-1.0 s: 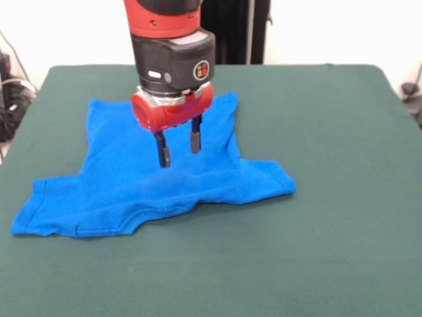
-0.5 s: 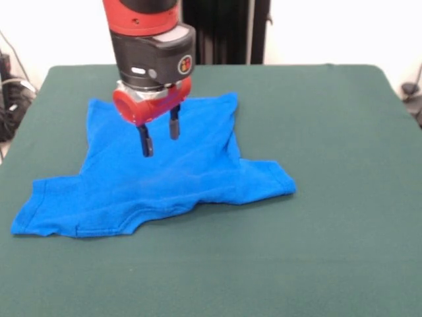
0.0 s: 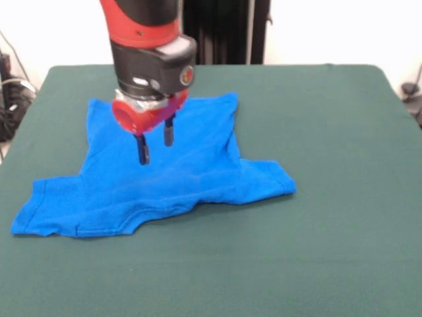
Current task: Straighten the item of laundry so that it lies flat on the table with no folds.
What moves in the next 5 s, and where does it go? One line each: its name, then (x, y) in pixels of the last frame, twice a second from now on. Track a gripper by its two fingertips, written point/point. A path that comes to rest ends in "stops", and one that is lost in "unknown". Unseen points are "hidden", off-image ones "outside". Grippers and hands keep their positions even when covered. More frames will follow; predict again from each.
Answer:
blue T-shirt: (154, 168) (154, 168) (164, 178) (164, 178) (164, 178) (165, 181) (165, 181) (165, 179) (165, 176) (167, 177) (172, 185)
robot gripper: (144, 163)/(169, 145) (200, 211)/(216, 189) (231, 242)/(249, 215) (226, 244)/(244, 218) (226, 246)/(243, 219) (235, 234)/(241, 227) (237, 233)/(242, 226) (238, 224)/(243, 217) (236, 207)/(239, 200) (240, 202)/(241, 196) (258, 215)/(254, 209)

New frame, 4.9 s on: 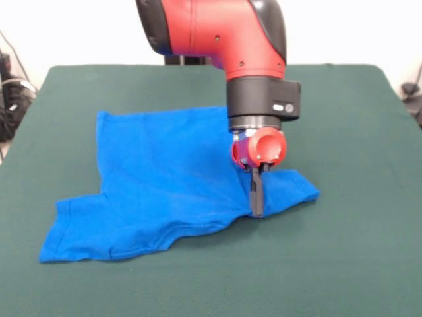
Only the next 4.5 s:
blue T-shirt: (171, 185) (173, 188) (175, 193) (182, 199) (200, 204) (206, 210) (206, 211) stops
robot gripper: (258, 216)/(255, 209) (255, 217)/(251, 211) (254, 232)/(249, 227) (274, 216)/(266, 214) (301, 196)/(290, 197) (306, 217)/(297, 228) (306, 221)/(298, 237) (306, 229)/(299, 245) (296, 277)/(289, 287) (284, 307)/(276, 314)

